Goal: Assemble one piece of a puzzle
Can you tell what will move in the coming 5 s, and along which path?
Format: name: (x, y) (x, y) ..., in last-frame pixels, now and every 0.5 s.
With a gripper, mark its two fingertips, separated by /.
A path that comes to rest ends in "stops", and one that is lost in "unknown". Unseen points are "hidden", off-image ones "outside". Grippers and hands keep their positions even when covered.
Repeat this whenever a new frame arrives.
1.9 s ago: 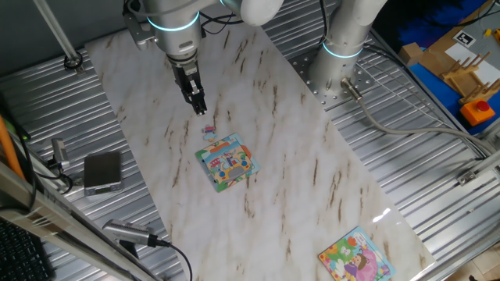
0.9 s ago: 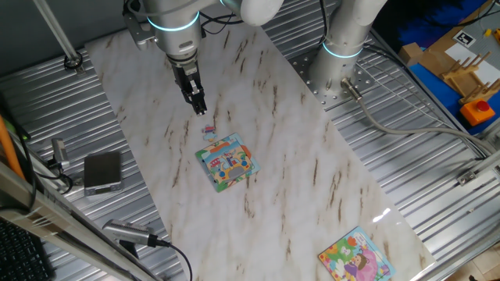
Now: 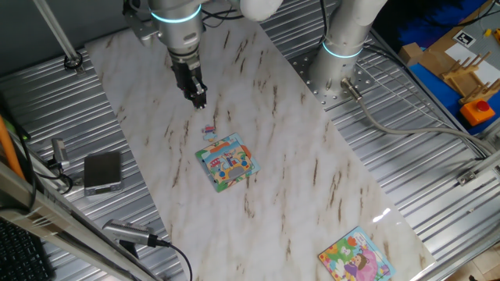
gripper: (200, 110)/(187, 95) (195, 106)/(192, 103) (193, 104)/(193, 104) (190, 108)/(190, 108) (182, 113)/(182, 113) (178, 113)/(178, 113) (178, 113)/(178, 113) (178, 113)/(178, 113) (178, 113)/(178, 113) (177, 112)/(177, 112) (182, 122)/(182, 122)

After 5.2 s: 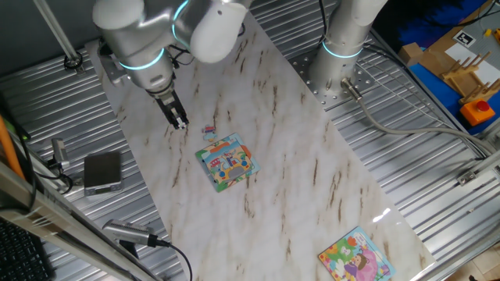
gripper: (182, 128)/(182, 128) (191, 130)/(191, 130) (198, 134)/(195, 129) (199, 135)/(196, 131) (200, 135)/(197, 130) (200, 134)/(197, 130) (199, 132)/(197, 129) (198, 131)/(198, 131) (198, 130)/(198, 130) (198, 132)/(198, 132) (203, 143)/(198, 141)

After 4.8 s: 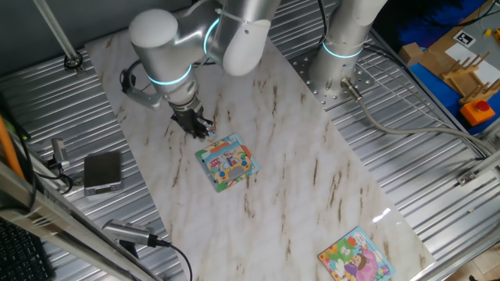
gripper: (200, 138)/(198, 137) (207, 148)/(200, 146) (218, 148)/(206, 148) (216, 144)/(210, 144) (217, 144)/(210, 144) (216, 144)/(210, 144) (216, 144)/(210, 144) (215, 139)/(208, 140) (214, 131)/(202, 133) stops

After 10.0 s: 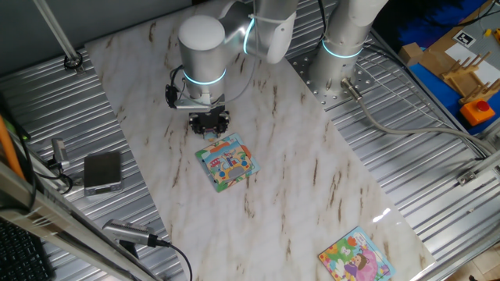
small cartoon puzzle piece: (209, 133) (209, 133) (208, 133) (204, 134) (203, 135) (205, 140) (208, 147) (215, 157) (217, 158) (221, 159) (224, 159)
gripper: (216, 137)/(205, 137) (217, 137)/(205, 137) (216, 136)/(204, 137) (211, 138)/(199, 139) (210, 139)/(198, 139) (210, 138)/(198, 140) (213, 145)/(201, 147) (220, 160)/(208, 163) (223, 160)/(211, 163) (226, 161)/(214, 164) (230, 160)/(218, 163)

